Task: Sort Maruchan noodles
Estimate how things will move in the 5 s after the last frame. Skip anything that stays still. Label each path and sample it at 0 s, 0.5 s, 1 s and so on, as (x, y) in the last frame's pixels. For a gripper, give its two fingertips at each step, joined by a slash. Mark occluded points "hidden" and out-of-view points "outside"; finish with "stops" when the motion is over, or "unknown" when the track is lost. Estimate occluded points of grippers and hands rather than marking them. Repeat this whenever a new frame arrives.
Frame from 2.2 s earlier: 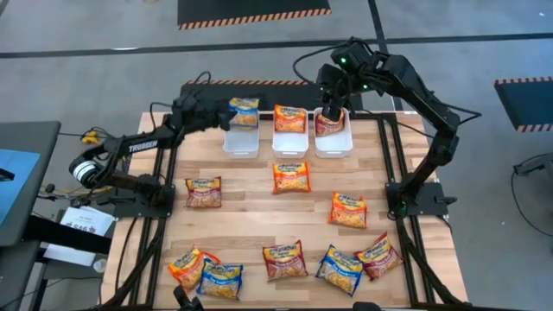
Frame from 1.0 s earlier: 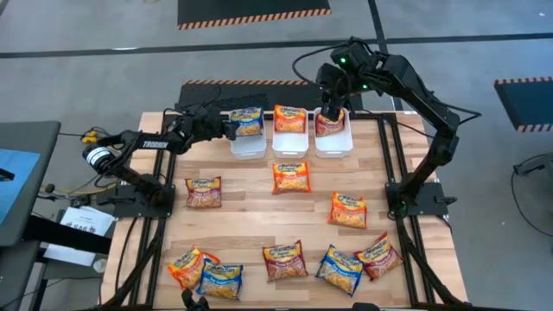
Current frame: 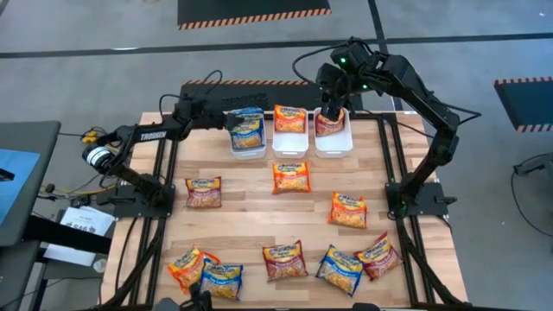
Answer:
robot's left gripper: (240, 118)/(245, 119) (245, 133)/(249, 135) (243, 133)/(244, 134) (250, 140)/(250, 140) (250, 147)/(250, 147) (247, 135)/(247, 135) (249, 132)/(249, 132) (249, 129)/(249, 129) (251, 117)/(251, 117) (241, 123)/(241, 123) (224, 148)/(224, 148)
robot's right gripper: (315, 99)/(318, 88) (315, 99)/(318, 88) (315, 99)/(318, 88) (314, 99)/(317, 88) (314, 99)/(317, 89) (313, 99)/(317, 89) (313, 99)/(317, 89) (313, 99)/(317, 89) (315, 102)/(318, 91) (313, 132)/(317, 117) (321, 189)/(327, 175)

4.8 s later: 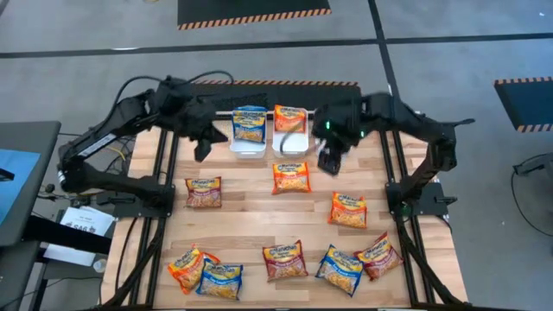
maroon noodle packet: (285, 261) (285, 261) (285, 261) (285, 261) (283, 265) (285, 267) (289, 223) (308, 155) (328, 111) (332, 119) (330, 122)
robot's left gripper: (228, 138)/(228, 138) (224, 158)/(224, 158) (225, 166)/(225, 167) (225, 166)/(225, 166) (224, 167)/(224, 167) (223, 167)/(223, 167) (223, 166)/(223, 166) (223, 162)/(223, 162) (220, 145)/(220, 145) (215, 135)/(215, 135) (214, 131)/(214, 131)
robot's right gripper: (319, 163)/(325, 150) (296, 221)/(299, 206) (287, 241)/(287, 227) (284, 256)/(284, 243) (287, 260)/(288, 250) (288, 255)/(288, 255) (290, 223)/(290, 223) (308, 146)/(308, 145) (332, 96)/(332, 96) (335, 113)/(335, 113) (332, 116)/(332, 116)

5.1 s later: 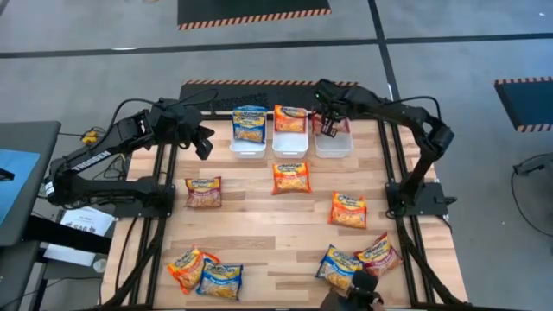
robot's left gripper: (214, 132)/(214, 132) (214, 131)/(214, 132) (214, 131)/(214, 132) (214, 131)/(214, 132) (213, 131)/(213, 131) (206, 134)/(209, 138) (210, 150)/(213, 154) (214, 163)/(216, 169) (214, 166)/(216, 172) (214, 163)/(216, 169) (213, 161)/(216, 167)
robot's right gripper: (332, 114)/(332, 114) (333, 120)/(333, 120) (332, 123)/(333, 122) (333, 125)/(337, 116) (330, 118)/(335, 108) (332, 106)/(338, 96) (331, 138)/(338, 130) (334, 187)/(340, 177) (354, 210)/(361, 201) (360, 200)/(369, 194) (356, 206)/(365, 200)

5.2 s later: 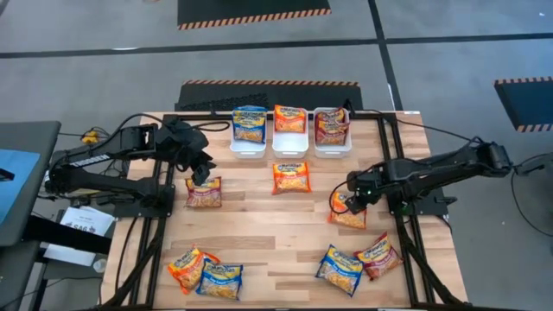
orange noodle packet: (348, 210) (344, 208) (335, 191) (318, 148) (301, 107) (288, 119) (287, 129) stops
robot's left gripper: (213, 159)/(216, 165) (213, 159)/(216, 165) (213, 158)/(216, 164) (216, 155)/(220, 161) (217, 149)/(221, 154) (217, 149)/(221, 153) (217, 149)/(221, 153) (217, 149)/(221, 153) (217, 171)/(220, 175) (212, 207)/(215, 213) (212, 236)/(211, 244)
robot's right gripper: (353, 208)/(361, 203) (355, 207)/(355, 206) (338, 193)/(338, 193) (325, 144)/(325, 144) (309, 101)/(309, 101) (290, 113)/(290, 113) (290, 125)/(291, 124) (292, 123)/(298, 117) (295, 116)/(301, 107) (303, 119)/(307, 110) (293, 139)/(298, 130)

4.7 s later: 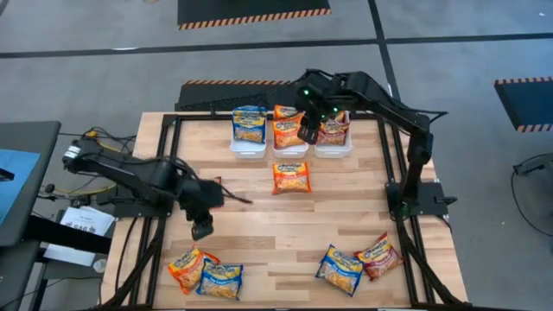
blue noodle packet: (220, 280) (220, 280) (220, 280) (220, 282) (222, 281) (233, 258) (245, 215) (250, 172) (251, 146) (249, 142) (248, 137)
robot's left gripper: (212, 221)/(214, 228) (216, 246)/(214, 255) (221, 263)/(218, 271) (226, 268)/(224, 275) (224, 273)/(224, 273) (232, 255)/(232, 255) (245, 214)/(245, 214) (252, 164)/(252, 164) (248, 126)/(248, 126) (247, 121)/(247, 121) (251, 122)/(251, 122)
robot's right gripper: (301, 125)/(305, 116) (292, 156)/(296, 146) (292, 176)/(297, 165) (292, 179)/(297, 168) (293, 173)/(298, 162) (296, 147)/(302, 137) (318, 102)/(326, 93) (332, 86)/(339, 76) (335, 80)/(343, 70) (335, 74)/(343, 65) (335, 73)/(344, 65)

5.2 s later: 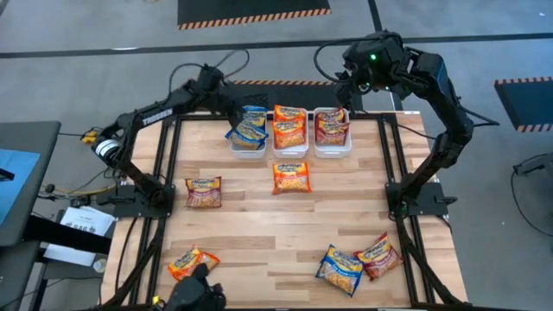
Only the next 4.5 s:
robot's left gripper: (247, 112)/(247, 112) (227, 132)/(227, 132) (231, 136)/(231, 136) (242, 137)/(242, 137) (245, 146)/(245, 146) (238, 140)/(238, 140) (238, 133)/(238, 133) (237, 139)/(237, 139) (224, 154)/(224, 154) (205, 160)/(205, 160)
robot's right gripper: (336, 74)/(345, 66) (335, 78)/(344, 70) (335, 78)/(344, 70) (335, 78)/(343, 70) (335, 78)/(343, 69) (335, 78)/(343, 69) (335, 83)/(343, 74) (332, 104)/(338, 93) (323, 140)/(332, 133) (302, 174)/(310, 172)

